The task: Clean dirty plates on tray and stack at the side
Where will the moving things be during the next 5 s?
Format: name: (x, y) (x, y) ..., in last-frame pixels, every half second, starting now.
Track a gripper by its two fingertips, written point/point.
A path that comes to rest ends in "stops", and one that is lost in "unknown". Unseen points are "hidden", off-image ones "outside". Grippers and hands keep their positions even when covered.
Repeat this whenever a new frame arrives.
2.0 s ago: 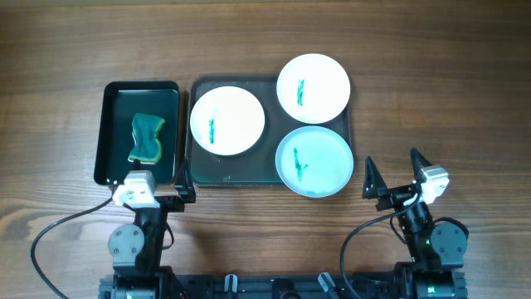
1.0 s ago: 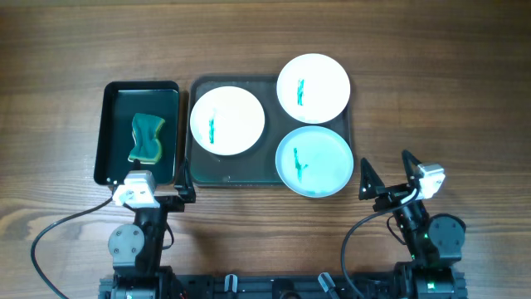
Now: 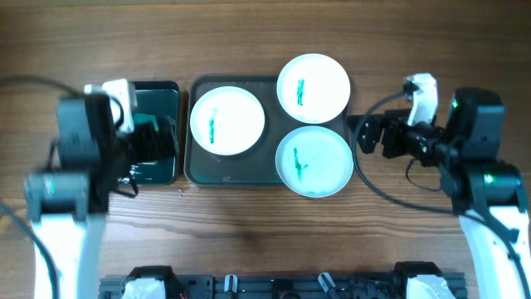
green sponge: (147, 139) (147, 140) (147, 140) (147, 140) (147, 140) (149, 137) (151, 135) (152, 133) (194, 122) (212, 133) (217, 140)
robot's left gripper: (123, 132)/(171, 125) (129, 114)/(175, 104) (102, 127)/(145, 109) (114, 135)/(154, 119) (130, 128)/(155, 122) (139, 140)/(158, 136) (149, 143)/(149, 143) (153, 125)/(153, 125) (176, 114)/(176, 114) (216, 124)/(216, 124) (212, 135)/(213, 135)
robot's right gripper: (349, 118)/(383, 112) (290, 106)/(309, 108) (258, 121)/(268, 121) (262, 118)/(262, 118) (262, 120)/(263, 120) (263, 121)/(263, 121) (263, 121)/(263, 121) (263, 121)/(263, 121) stops

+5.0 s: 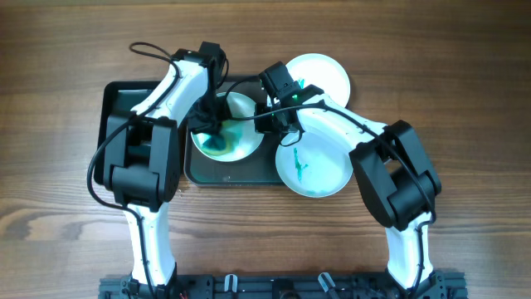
green sponge: (217, 140) (231, 121) (237, 122) (230, 128) (227, 128) (189, 100) (181, 93) (178, 92) (178, 91) (178, 91) (193, 100)
white plate: (228, 127) (232, 119) (230, 126) (227, 130) (229, 130) (234, 129) (248, 108) (256, 94) (241, 135) (241, 135) (233, 124)
robot's left gripper: (212, 135)/(213, 135) (235, 113)/(235, 113) (228, 132)/(228, 132) (202, 127)/(202, 127) (237, 120)/(238, 120) (191, 85)/(191, 85) (176, 81)/(176, 81) (176, 81)/(176, 80) (177, 78)/(177, 78) (177, 78)/(177, 78) (192, 90)/(192, 90)
robot's right gripper: (262, 125)/(263, 125) (267, 123)/(267, 123) (263, 126)/(263, 126) (262, 127)/(262, 127) (265, 126)/(265, 126) (267, 128)/(267, 128) (283, 101)/(283, 101) (276, 90)/(276, 90) (276, 135)/(278, 135) (263, 124)/(274, 120) (267, 130)/(267, 130)

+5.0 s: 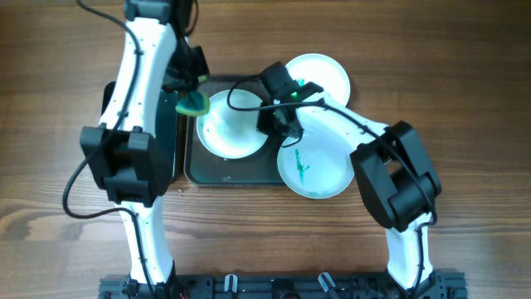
green sponge: (193, 100) (218, 125) (225, 123) (219, 124) (206, 136) (209, 128) (199, 121) (188, 115) (183, 110) (197, 114) (197, 114)
white plate: (233, 124) (231, 124) (231, 123) (229, 125) (228, 129) (227, 128) (226, 128) (226, 129) (229, 124) (252, 96) (253, 106)
robot's left gripper: (192, 90)/(192, 90) (216, 120)/(216, 120) (215, 116)/(215, 116) (222, 116)/(222, 116) (204, 128)/(204, 128) (204, 120)/(204, 120) (232, 121)/(233, 121) (195, 125)/(195, 125) (170, 92)/(171, 92) (194, 99)/(195, 99) (195, 99)/(196, 99)
robot's right gripper: (267, 130)/(267, 130) (265, 131)/(265, 131) (264, 130)/(265, 130) (264, 130)/(265, 130) (263, 129)/(264, 129) (263, 129)/(263, 129) (263, 129)/(263, 129) (260, 130)/(261, 130) (259, 130)/(260, 130) (281, 96)/(281, 96) (282, 100)/(282, 100)

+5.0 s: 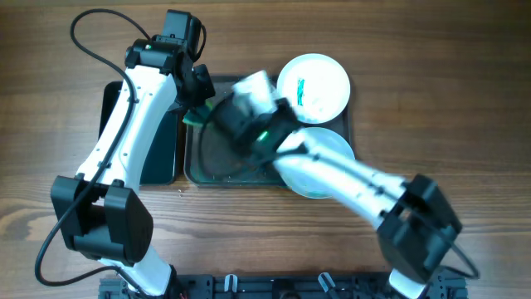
green sponge: (197, 114) (202, 115) (204, 118) (203, 121) (203, 121) (204, 122) (213, 128) (226, 140) (237, 150) (231, 127) (239, 143)
white plate: (253, 106) (355, 116) (394, 122) stops
light blue plate: (316, 163) (316, 163) (316, 163) (314, 164) (302, 166) (246, 140) (245, 140) (241, 140) (240, 139) (247, 125) (242, 133)
robot's left gripper: (195, 99)/(196, 99) (198, 100)/(198, 99) (202, 105)/(202, 105) (201, 108)/(201, 108) (201, 109)/(201, 109) (201, 109)/(201, 109) (211, 115)/(212, 115) (228, 131)/(228, 131) (230, 142)/(230, 142) (243, 116)/(243, 116) (220, 135)/(220, 135)
robot's right gripper: (283, 102)/(284, 102) (429, 112)/(429, 112) (412, 144)/(430, 158) (343, 164)/(359, 167) (339, 168)/(339, 168) (276, 144)/(283, 147) (275, 138)/(278, 138) (276, 139)/(276, 139) (274, 140)/(274, 140) (280, 135)/(280, 135) (274, 139)/(274, 139)

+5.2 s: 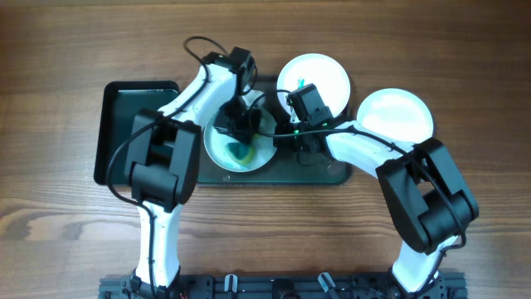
green sponge: (242, 149) (246, 140) (228, 130) (217, 117) (187, 108) (188, 108) (188, 108) (188, 108) (188, 108) (192, 111) (211, 114)
light blue plate: (241, 136) (241, 132) (240, 132) (252, 121) (270, 101) (289, 90) (339, 109) (395, 122) stops
white plate: (314, 88) (314, 88) (314, 88) (314, 88) (314, 88) (314, 88) (314, 88) (314, 88) (312, 93) (304, 115) (301, 128)
robot's left gripper: (247, 143)/(247, 143) (213, 135)/(213, 135) (250, 110)/(250, 110) (194, 92)/(195, 92) (183, 94)/(183, 94) (184, 95)/(184, 95) (184, 95)/(185, 95) (184, 95)/(185, 95) (184, 96)/(184, 96) (184, 97)/(184, 97) (193, 96)/(193, 96)
robot's right gripper: (275, 139)/(275, 139) (276, 136)/(276, 136) (280, 135)/(280, 135) (281, 143)/(281, 143) (308, 102)/(309, 102) (307, 107)/(308, 107) (407, 115)/(407, 115) (410, 123)/(433, 138) (326, 115)/(332, 118) (287, 151)/(292, 152) (325, 124)/(333, 125)

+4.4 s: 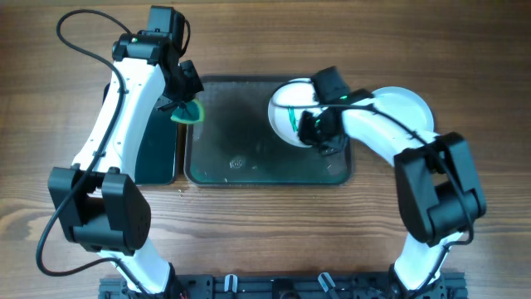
green sponge: (188, 110) (207, 113) (222, 115) (230, 122) (237, 130) (246, 143) (263, 143) (260, 144) (230, 129) (212, 120) (212, 120)
white plate: (304, 113) (301, 125) (301, 133) (284, 135) (260, 138) (258, 138) (256, 138) (261, 137) (277, 131) (297, 113) (308, 98)
robot's left gripper: (184, 97)/(184, 97) (185, 97)/(185, 97) (224, 101)/(225, 101) (227, 102)/(227, 102) (238, 116)/(238, 116) (258, 137)/(258, 137) (229, 130)/(229, 130) (266, 129)/(266, 129) (221, 112)/(221, 112) (210, 107)/(211, 107) (210, 107)/(211, 107)
robot's right gripper: (300, 142)/(305, 143) (315, 126)/(322, 128) (323, 138)/(332, 139) (332, 131)/(339, 132) (294, 137)/(294, 137) (291, 137)/(291, 137) (289, 137)/(289, 137) (289, 138)/(289, 138) (288, 139)/(288, 139) (334, 106)/(335, 106) (336, 95)/(336, 95)

